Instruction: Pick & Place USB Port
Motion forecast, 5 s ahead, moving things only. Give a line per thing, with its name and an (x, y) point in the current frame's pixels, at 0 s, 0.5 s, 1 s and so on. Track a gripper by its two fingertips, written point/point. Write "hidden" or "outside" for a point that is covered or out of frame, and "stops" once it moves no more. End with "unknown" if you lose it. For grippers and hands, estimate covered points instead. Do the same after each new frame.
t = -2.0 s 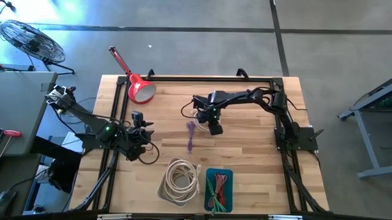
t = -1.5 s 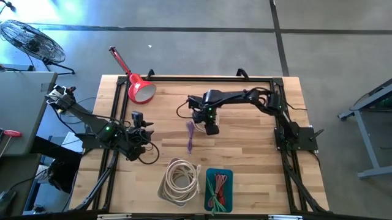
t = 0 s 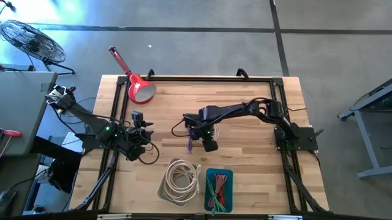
white coiled cable: (206, 130) (204, 134) (203, 138) (199, 143) (195, 147) (190, 152) (187, 160) (183, 168) (180, 174) (179, 178) (178, 180)
purple bundled cable: (190, 137) (189, 139) (189, 141) (187, 142) (185, 142) stops
robot's left gripper: (154, 124)/(154, 131) (154, 124)/(154, 131) (154, 124)/(155, 131) (155, 125)/(155, 132) (156, 125)/(157, 132) (160, 128)/(160, 136) (164, 132)/(165, 139) (162, 122)/(163, 130) (160, 120)/(162, 128) (161, 120)/(162, 128) (162, 124)/(163, 131)
robot's right gripper: (206, 146)/(204, 140) (202, 152)/(200, 147) (201, 151)/(201, 151) (202, 144)/(202, 144) (202, 140)/(202, 140) (201, 177)/(201, 177) (194, 191)/(194, 191) (187, 187)/(187, 187) (184, 191)/(184, 191) (182, 199)/(182, 199) (179, 200)/(178, 200)

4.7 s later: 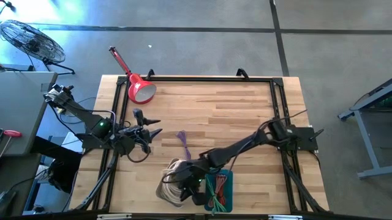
robot's left gripper: (161, 121)/(162, 129) (162, 124)/(162, 132) (162, 128)/(162, 136) (166, 135)/(165, 143) (172, 124)/(173, 130) (176, 109)/(177, 117) (175, 121)/(174, 127) (182, 123)/(177, 128) (184, 132)/(178, 136) (185, 135)/(179, 138) (184, 140)/(179, 142)
robot's right gripper: (181, 200)/(181, 200) (178, 200)/(177, 199) (179, 201)/(176, 196) (201, 173)/(199, 166) (228, 135)/(227, 128) (242, 123)/(242, 116) (242, 124)/(241, 118) (239, 124)/(238, 119) (237, 125)/(236, 119) (237, 127)/(236, 121) (240, 132)/(238, 126)

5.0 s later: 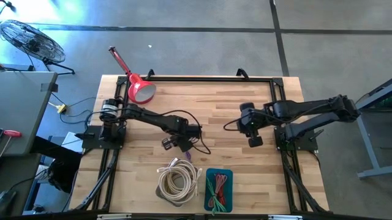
purple bundled cable: (184, 144) (193, 136) (197, 122) (196, 126) (194, 139) (192, 141) (193, 142) stops
robot's left gripper: (184, 140)/(179, 142) (189, 134)/(188, 134) (197, 119)/(196, 119) (190, 114)/(190, 114) (193, 132)/(193, 132) (197, 134)/(197, 135) (200, 136)/(200, 137) stops
robot's right gripper: (240, 132)/(238, 126) (235, 141)/(233, 135) (231, 144)/(231, 137) (231, 138)/(232, 132) (227, 146)/(228, 139) (220, 151)/(220, 144) (214, 145)/(212, 138) (211, 144)/(210, 137) (208, 145)/(206, 138) (204, 146)/(203, 139) (199, 147)/(197, 140)

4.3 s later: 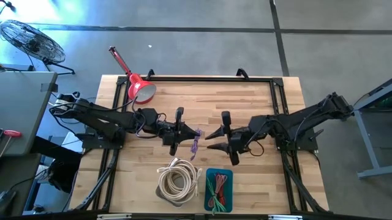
robot's right gripper: (207, 147)/(206, 140) (200, 148)/(198, 141) (198, 144)/(197, 137) (198, 141)/(197, 139) stops

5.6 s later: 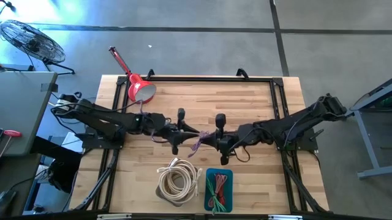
purple bundled cable: (199, 142) (202, 147) (203, 147) (204, 147) (205, 147) (209, 143) (213, 140) (232, 127) (239, 120) (221, 143) (208, 158)
robot's left gripper: (200, 133)/(200, 135) (189, 134)/(188, 137) (190, 132)/(190, 133) (190, 129)/(190, 129) (190, 129)/(190, 129) (188, 129)/(188, 129) (168, 106)/(168, 106) (133, 123)/(133, 123) (144, 139)/(144, 139) (149, 141)/(149, 141) (151, 142)/(151, 143)
robot's right gripper: (200, 141)/(200, 141) (204, 145)/(204, 145) (204, 146)/(204, 146) (204, 147)/(204, 146) (204, 147)/(204, 146) (211, 142)/(211, 141) (214, 139)/(214, 138) (229, 128)/(229, 128) (242, 119)/(243, 119) (229, 144)/(229, 143) (215, 165)/(215, 165)

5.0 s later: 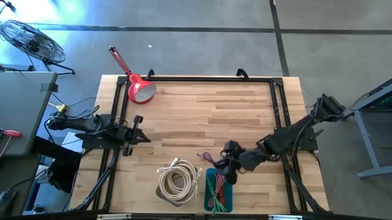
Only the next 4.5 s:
purple bundled cable: (208, 158) (212, 171) (216, 184) (217, 185) (217, 187) stops
robot's right gripper: (215, 165)/(215, 165) (212, 181)/(213, 180) (216, 194)/(216, 194) (218, 192)/(221, 191) (218, 190)/(221, 188) (240, 160)/(242, 157) (226, 125)/(226, 125) (203, 121)/(203, 121) (217, 123)/(217, 123) (235, 133)/(235, 133)

